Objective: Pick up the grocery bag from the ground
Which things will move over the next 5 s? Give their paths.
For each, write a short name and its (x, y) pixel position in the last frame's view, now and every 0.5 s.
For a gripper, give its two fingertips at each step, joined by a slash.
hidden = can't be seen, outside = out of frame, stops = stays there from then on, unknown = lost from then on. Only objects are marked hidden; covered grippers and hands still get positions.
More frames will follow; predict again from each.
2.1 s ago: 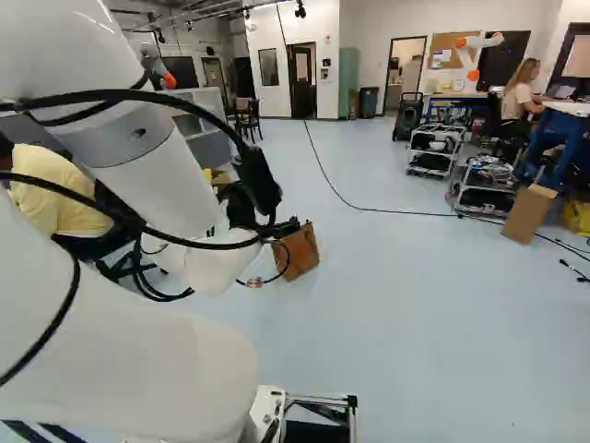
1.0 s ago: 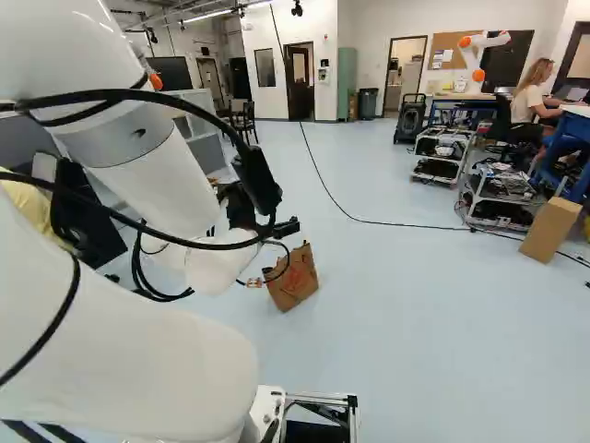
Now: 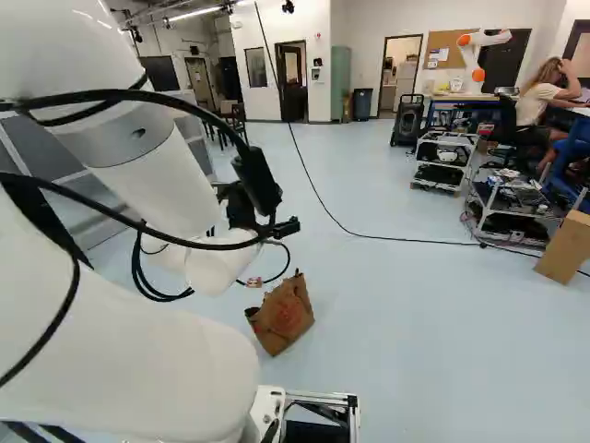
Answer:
black robot gripper: (297, 221)/(236, 216) (296, 216)/(241, 212) (295, 212)/(245, 209) (293, 218)/(249, 215) (293, 230)/(252, 227) (289, 249)/(252, 244) (285, 265)/(251, 258) (285, 273)/(253, 267) (287, 280)/(257, 273) (289, 286)/(260, 279) (289, 291)/(262, 285)

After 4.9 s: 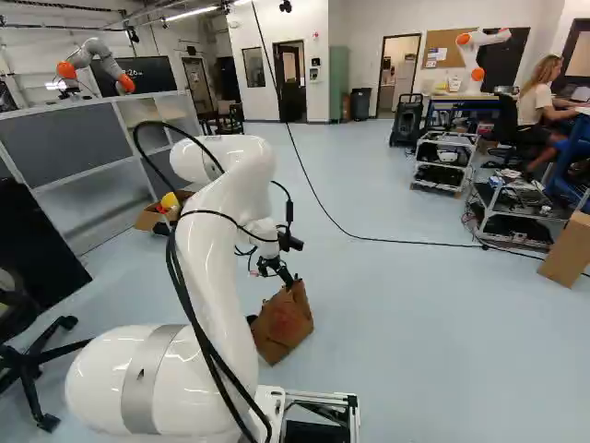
brown paper grocery bag: (280, 323) (280, 323) (280, 323) (280, 323) (280, 323) (280, 323) (278, 320) (276, 314) (276, 308) (275, 303) (274, 299)
black robot gripper: (289, 290)/(262, 283) (289, 295)/(264, 290) (290, 301)/(265, 295) (291, 306)/(266, 300) (288, 309)/(270, 304) (282, 306)/(278, 305) (281, 304)/(277, 303) (280, 299)/(277, 298) (280, 293)/(276, 292) (280, 288)/(275, 287) (279, 283)/(275, 282)

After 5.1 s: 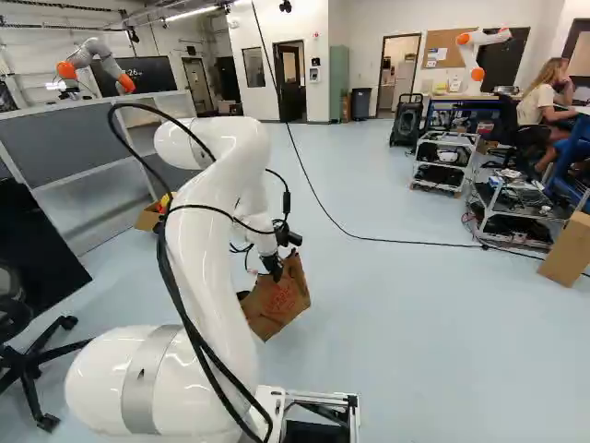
brown paper grocery bag: (274, 298) (272, 293) (270, 290) (267, 287) (265, 285) (262, 282) (257, 279) (253, 276) (255, 271) (259, 265) (269, 254)
black robot gripper: (279, 282)/(275, 281) (277, 277)/(273, 276) (276, 273)/(271, 272) (274, 271)/(269, 270) (271, 269)/(266, 269) (268, 267)/(264, 266) (266, 263)/(261, 262) (264, 261)/(258, 260) (266, 257)/(260, 256) (269, 251)/(264, 250) (273, 241)/(267, 240)

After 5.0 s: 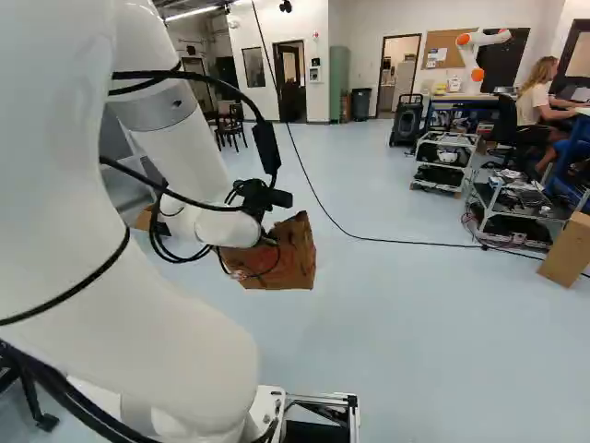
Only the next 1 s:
brown paper grocery bag: (269, 254) (279, 242) (284, 236)
black robot gripper: (273, 241)/(267, 240) (275, 230)/(269, 229) (276, 225)/(270, 224)

